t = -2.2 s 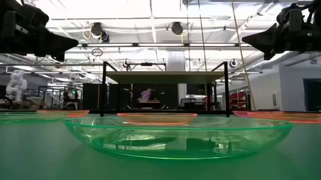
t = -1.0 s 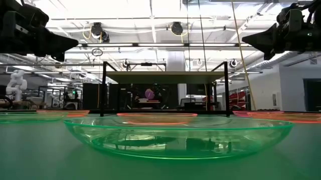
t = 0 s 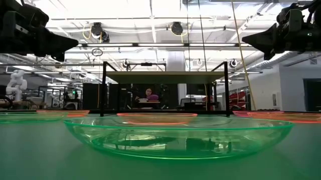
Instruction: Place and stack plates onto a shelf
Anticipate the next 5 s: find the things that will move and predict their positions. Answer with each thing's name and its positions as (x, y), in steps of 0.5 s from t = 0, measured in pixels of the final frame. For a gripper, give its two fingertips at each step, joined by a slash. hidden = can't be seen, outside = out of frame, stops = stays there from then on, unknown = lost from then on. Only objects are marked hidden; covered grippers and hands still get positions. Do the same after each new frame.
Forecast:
robot's right gripper: (243, 46)/(243, 46) (243, 46)/(243, 46) (243, 46)/(243, 46) (243, 46)/(243, 46) (243, 36)/(243, 36) (246, 25)/(246, 25) (245, 28)/(245, 28) (241, 31)/(241, 31) (233, 32)/(233, 32) (223, 28)/(223, 28) (210, 17)/(210, 17)

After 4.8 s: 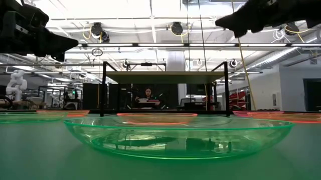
translucent orange plate: (157, 118) (157, 118) (157, 118) (157, 118) (157, 118) (156, 118) (156, 118) (156, 117) (158, 110) (164, 95) (167, 72)
robot's right gripper: (216, 22)/(216, 22) (203, 33)/(203, 33) (194, 55)/(190, 53) (186, 88)/(180, 83) (194, 115)/(185, 108) (190, 117)/(183, 110) (190, 123)/(183, 115) (185, 125)/(180, 119) (183, 123)/(183, 122) (178, 99)/(178, 99) (174, 56)/(174, 56)

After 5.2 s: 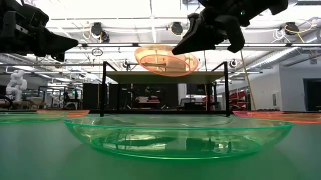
translucent orange plate: (167, 60) (170, 42) (173, 25) (178, 23) (185, 36) (190, 52) (195, 68) (195, 71) (197, 72) stops
robot's right gripper: (174, 52)/(174, 52) (174, 52)/(174, 52) (178, 19)/(178, 19) (183, 11)/(183, 11) (184, 30)/(184, 30) (190, 46)/(190, 46) (190, 64)/(190, 64) (190, 70)/(190, 70) (190, 70)/(190, 70) (185, 66)/(186, 64) (176, 49)/(177, 47)

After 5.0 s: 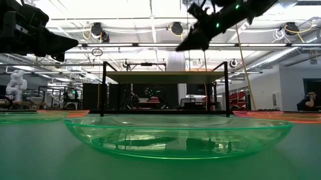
robot's left gripper: (78, 43)/(77, 43) (78, 43)/(77, 43) (78, 43)/(78, 43) (78, 36)/(78, 36) (75, 13)/(75, 13) (85, 19)/(84, 19) (92, 72)/(92, 72) (81, 101)/(81, 101) (72, 104)/(73, 106) (64, 113)/(65, 115) (62, 114)/(63, 116)
robot's right gripper: (176, 49)/(177, 47) outside outside outside outside outside outside stops

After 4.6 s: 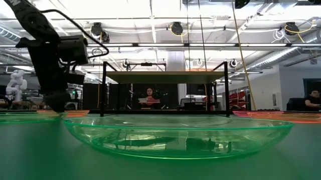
translucent orange plate: (63, 114) (60, 113) (65, 108) (69, 90) (82, 58) (122, 26) (175, 30) (186, 49) (195, 65) (197, 70) (197, 71)
robot's left gripper: (63, 114)/(64, 117) (62, 115)/(63, 116) (70, 110)/(70, 110) (77, 81)/(77, 81) (64, 60)/(64, 60) (126, 1)/(126, 1) (170, 32)/(170, 32) (191, 50)/(191, 51) (187, 59)/(187, 60) (187, 43)/(187, 47) outside

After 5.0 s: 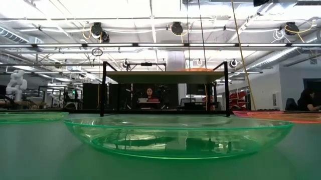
robot's right gripper: outside outside (234, 27)/(233, 30) (234, 37)/(233, 40) (223, 46)/(220, 49) (230, 83)/(229, 82) (250, 94)/(252, 92) (285, 96)/(281, 99) outside outside outside

